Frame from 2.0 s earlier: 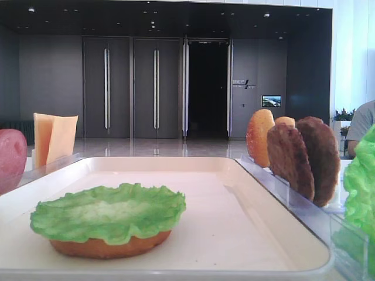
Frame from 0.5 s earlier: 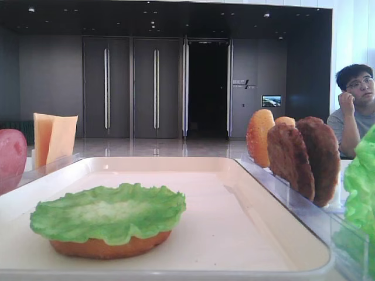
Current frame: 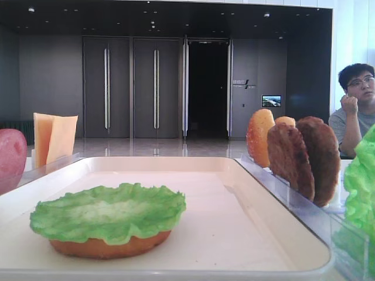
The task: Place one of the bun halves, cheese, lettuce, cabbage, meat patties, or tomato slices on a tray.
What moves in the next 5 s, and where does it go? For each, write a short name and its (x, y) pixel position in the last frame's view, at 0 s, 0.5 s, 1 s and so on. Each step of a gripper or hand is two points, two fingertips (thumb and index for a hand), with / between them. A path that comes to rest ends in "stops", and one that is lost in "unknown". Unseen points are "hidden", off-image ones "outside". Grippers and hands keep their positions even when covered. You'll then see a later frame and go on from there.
black robot gripper: outside outside outside outside (7, 27)/(1, 26) (17, 28)/(6, 26) (25, 44)/(15, 42) (29, 67)/(11, 66) (32, 83)/(0, 85) (13, 111)/(0, 111) (19, 118)/(0, 119)
seated person's hand: (353, 99)/(348, 95) (355, 93)/(352, 87) (355, 93)/(352, 87) (358, 94)/(354, 89) (365, 99)/(361, 94) (368, 97)/(364, 93) (374, 93)/(371, 89) (374, 90)/(374, 85) outside outside outside

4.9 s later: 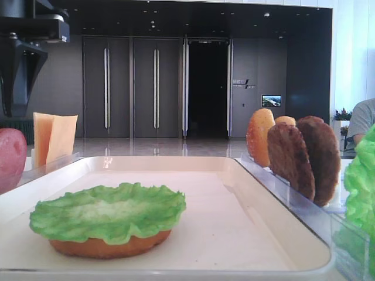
red tomato slice: (5, 162) (5, 162) (5, 162) (5, 162) (6, 163) (3, 123) (0, 77) hidden hidden (96, 4) (125, 13)
black robot gripper: (18, 115)/(0, 117) (21, 128)/(0, 129) (22, 140)/(0, 140) (22, 151)/(0, 151) (5, 150)/(0, 151) (1, 106)/(0, 106) outside outside outside outside outside

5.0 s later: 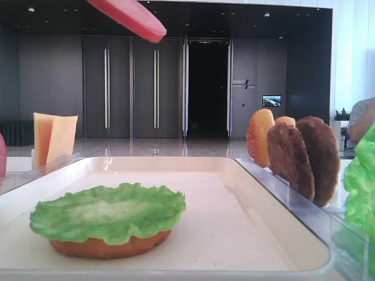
red tomato slice: (125, 13) (138, 103) (138, 171) (135, 176) (131, 186) (125, 199) (124, 204) stops
black robot gripper: outside (127, 82)/(111, 97) (128, 148)/(110, 162) (132, 146)/(104, 170) (130, 129)/(89, 169) (90, 77)/(40, 130) (39, 13)/(0, 61) outside outside outside outside
seated person's hand: outside outside outside outside outside (352, 124)/(349, 128) (343, 125)/(339, 127) outside outside outside outside

